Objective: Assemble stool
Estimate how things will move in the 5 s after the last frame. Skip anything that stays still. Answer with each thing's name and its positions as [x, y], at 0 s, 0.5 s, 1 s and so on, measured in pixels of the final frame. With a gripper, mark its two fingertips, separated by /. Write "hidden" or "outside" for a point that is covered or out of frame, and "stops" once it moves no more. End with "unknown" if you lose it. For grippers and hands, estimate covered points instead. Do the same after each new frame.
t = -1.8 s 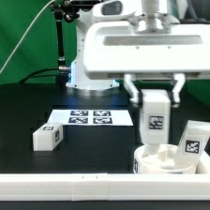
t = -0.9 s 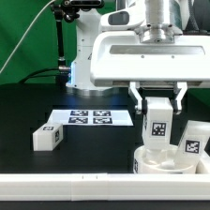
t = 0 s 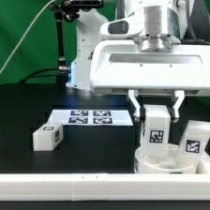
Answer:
white stool leg: [156, 134] [156, 136] [153, 136] [150, 136] [150, 136] [150, 136] [150, 136] [150, 136] [149, 136] stops
gripper: [145, 120]/[168, 120] [146, 124]/[168, 124] [146, 124]/[169, 124] [135, 124]/[177, 125] [127, 109]/[172, 109] [127, 112]/[172, 112] [125, 113]/[169, 111] [119, 114]/[163, 112] [122, 123]/[166, 122] [132, 123]/[154, 122] [133, 123]/[154, 123]

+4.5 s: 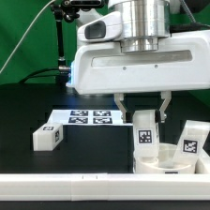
white stool leg: [146, 136] [148, 136] [150, 137] [156, 138] [157, 139] [157, 140] [158, 141] stops
round white stool seat: [164, 163] [166, 164] [168, 165] stops
white stool leg: [191, 144] [192, 145] [192, 147] [194, 148] stops
gripper: [132, 123]/[154, 122] [133, 123]/[154, 123] [134, 122]/[149, 123] [142, 121]/[150, 124] [147, 122]/[146, 126] [148, 122]/[144, 126] [161, 114]/[160, 122] [152, 116]/[169, 122] [148, 116]/[186, 117] [144, 118]/[188, 116] [139, 127]/[181, 121]

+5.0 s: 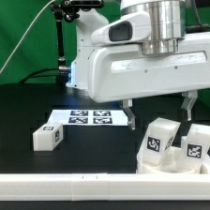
white stool leg: [158, 141] [158, 141] [158, 141] [157, 142] [154, 143] [152, 144] [155, 144] [158, 144] [160, 143] [160, 142] [158, 143]
round white stool seat: [168, 165] [168, 165] [168, 165] [167, 165] [165, 165] [164, 165] [165, 165] [167, 164] stops
white stool leg: [195, 148] [195, 148] [195, 148] [193, 148] [192, 147] [191, 146] [192, 143] [193, 140] stops
gripper: [139, 127]/[181, 121] [139, 131]/[174, 124] [137, 133]/[162, 125] [142, 130]/[155, 126] [139, 130]/[156, 127] [137, 130]/[159, 130] [148, 129]/[170, 130] [157, 128]/[175, 131] [163, 127]/[175, 131] [168, 127]/[175, 131] [166, 125]/[174, 131]

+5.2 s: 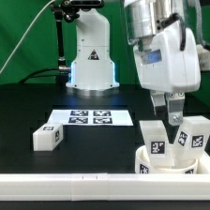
white stool leg: [157, 144] [157, 144] [157, 144] [157, 144] [157, 144] [157, 144] [157, 144] [157, 144] [155, 144] [154, 144] [153, 143]
round white stool seat: [166, 163] [166, 163] [166, 163] [166, 163] [166, 163] [166, 163] [166, 163] [166, 163] [165, 164] [163, 165] [161, 165]
white stool leg: [193, 140] [193, 140] [193, 140] [193, 140] [193, 140] [193, 140] [193, 140] [193, 140] [191, 141] [190, 142] [188, 143]
gripper: [162, 117]/[174, 122] [150, 109]/[178, 110] [143, 111]/[187, 109] [142, 115]/[188, 110] [147, 117]/[184, 112] [147, 118]/[171, 113] [160, 127]/[164, 119] [160, 139]/[162, 129] [160, 137]/[161, 130] [159, 136]/[162, 131] [150, 135]/[164, 132]

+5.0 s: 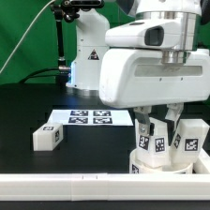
white stool leg: [153, 143] [157, 144] [157, 145] [160, 146] [163, 146] [165, 146] [168, 147] [176, 146] [177, 148] stops
round white stool seat: [161, 165] [163, 164] [164, 164] [166, 165] [167, 165] [168, 165] [168, 164] [166, 163] stops
white stool leg: [188, 143] [190, 142] [190, 142] [192, 142] [194, 141] [195, 141] [196, 142] [187, 135] [185, 134] stops
gripper: [150, 135]/[164, 132] [150, 136]/[171, 135] [146, 136]/[169, 137] [149, 136]/[169, 138] [151, 135]/[166, 139] [154, 135]/[164, 139] [164, 134]/[162, 139] [175, 134]/[166, 139] [186, 123]/[176, 133] [179, 121]/[186, 128] [165, 127]/[202, 130]

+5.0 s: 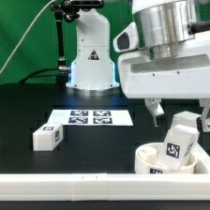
white stool leg: [177, 148] [177, 148] [177, 148] [177, 148] [179, 147] [178, 147] [178, 147] [178, 147] [177, 148] [170, 149] [164, 149]
round white stool seat: [166, 162] [166, 162] [166, 162] [166, 162] [166, 162] [166, 162] [166, 162] [166, 162] [166, 162] [161, 164] [157, 164]
white stool leg: [185, 134] [185, 134] [185, 134] [185, 134] [185, 134] [185, 134] [185, 134] [185, 134] [185, 134] [183, 136] [182, 138]
gripper: [165, 127]/[202, 130] [158, 129]/[203, 128] [158, 133]/[202, 127] [153, 135]/[192, 127] [165, 136]/[188, 126] [165, 127]/[189, 117] [161, 134]/[185, 123] [164, 139]/[179, 127] [171, 144]/[186, 132] [167, 147]/[176, 141] [159, 147]/[173, 142]

